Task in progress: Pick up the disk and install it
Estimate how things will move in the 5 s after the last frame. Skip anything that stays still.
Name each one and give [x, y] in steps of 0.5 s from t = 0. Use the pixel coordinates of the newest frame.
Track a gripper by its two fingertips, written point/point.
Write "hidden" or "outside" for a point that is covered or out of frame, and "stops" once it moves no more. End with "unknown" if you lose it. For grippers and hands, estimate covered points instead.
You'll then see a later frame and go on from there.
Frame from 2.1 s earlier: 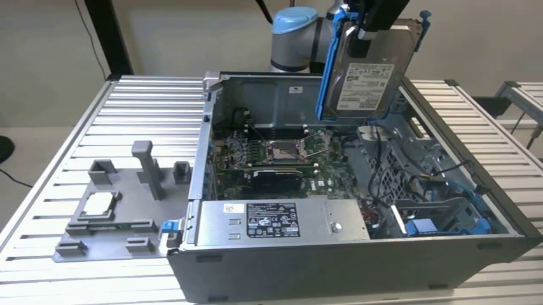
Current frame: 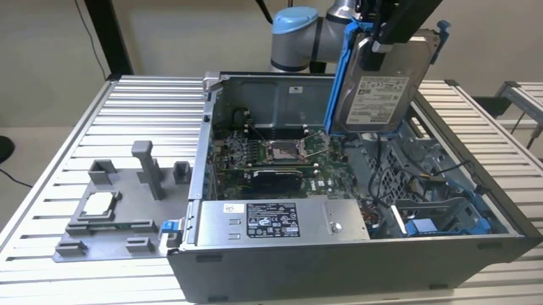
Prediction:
hard disk in blue caddy: [381, 81] [382, 83] [383, 84] [383, 84] [385, 86] [386, 87] [388, 89] [390, 91] stops
gripper: [367, 62]/[367, 62] [369, 64]/[369, 64] [369, 64]/[369, 64] [369, 65]/[369, 65] [371, 67]/[371, 67] [372, 69]/[372, 69] [373, 70]/[373, 70] [374, 72]/[374, 72] stops

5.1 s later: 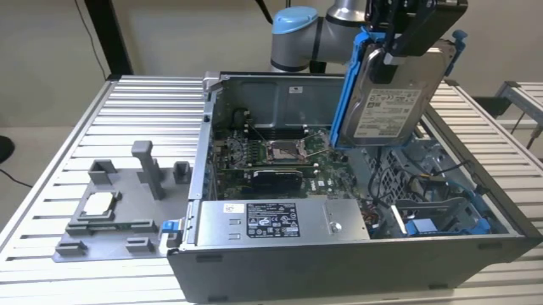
hard disk in blue caddy: [393, 93] [398, 97] [403, 101] [409, 105] [415, 110] [421, 116] [426, 123] [434, 131] [438, 139] [444, 145] [451, 150]
gripper: [377, 74]/[377, 74] [382, 77]/[382, 77] [387, 81]/[387, 81] [394, 85]/[394, 85] [399, 90]/[399, 90] [404, 96]/[404, 96] [409, 103]/[409, 103] [415, 111]/[415, 111] [421, 119]/[421, 119] [427, 126]/[427, 126] [434, 130]/[434, 130]

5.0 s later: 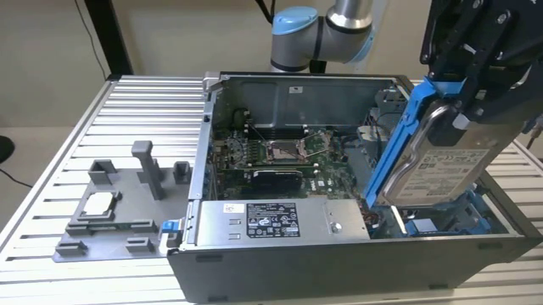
hard disk in blue caddy: [451, 150] [463, 152] [474, 154] [485, 156] [486, 158] [484, 158] [483, 158] [483, 158] [483, 158] [481, 161] [478, 163]
gripper: [434, 130]/[434, 130] [452, 131]/[452, 131] [470, 132]/[470, 132] [484, 134]/[484, 134] [482, 137]/[482, 137] [478, 137]/[478, 137] [477, 137]/[477, 137] [477, 137]/[477, 137] [477, 138]/[477, 138] [474, 141]/[474, 141] [469, 144]/[469, 144]

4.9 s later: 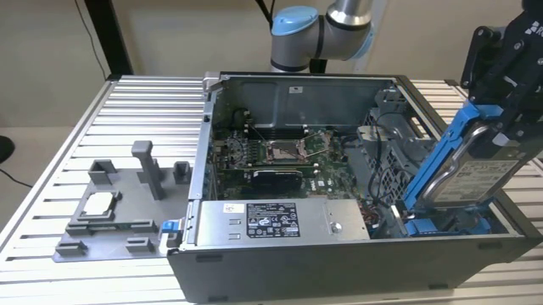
hard disk in blue caddy: [478, 163] [477, 164] [475, 165] [471, 169] [468, 172] [465, 176] [462, 180] [455, 189] [445, 202] [435, 214] [426, 225]
gripper: [471, 144]/[471, 144] [467, 145]/[467, 145] [468, 146]/[468, 146] [464, 151]/[464, 151] [460, 156]/[460, 156] [456, 161]/[456, 161] [453, 166]/[453, 166] [451, 168]/[451, 168] [451, 168]/[451, 168] [451, 168]/[451, 168] [439, 136]/[479, 191]

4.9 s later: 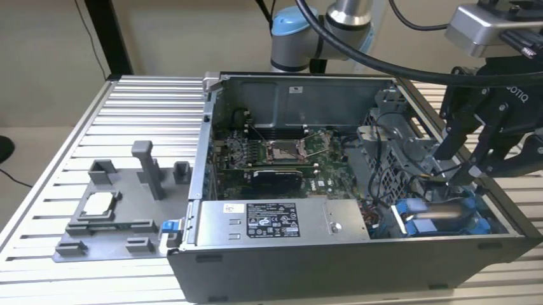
gripper: [439, 136]/[479, 191] [439, 136]/[479, 191] [439, 136]/[479, 191] [438, 136]/[479, 191] [438, 136]/[479, 191] [438, 138]/[478, 193] [437, 140]/[476, 194] [437, 142]/[475, 195] [436, 142]/[472, 196] [435, 141]/[468, 195] [433, 143]/[464, 195]

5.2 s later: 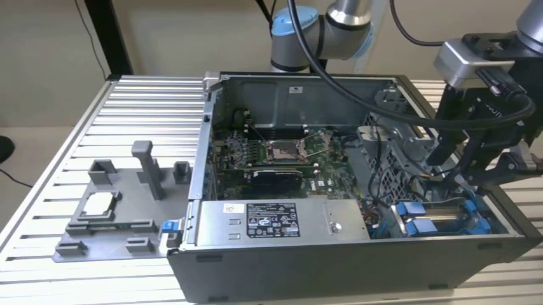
gripper: [432, 143]/[463, 196] [431, 143]/[461, 195] [430, 144]/[458, 195] [429, 144]/[457, 195] stops

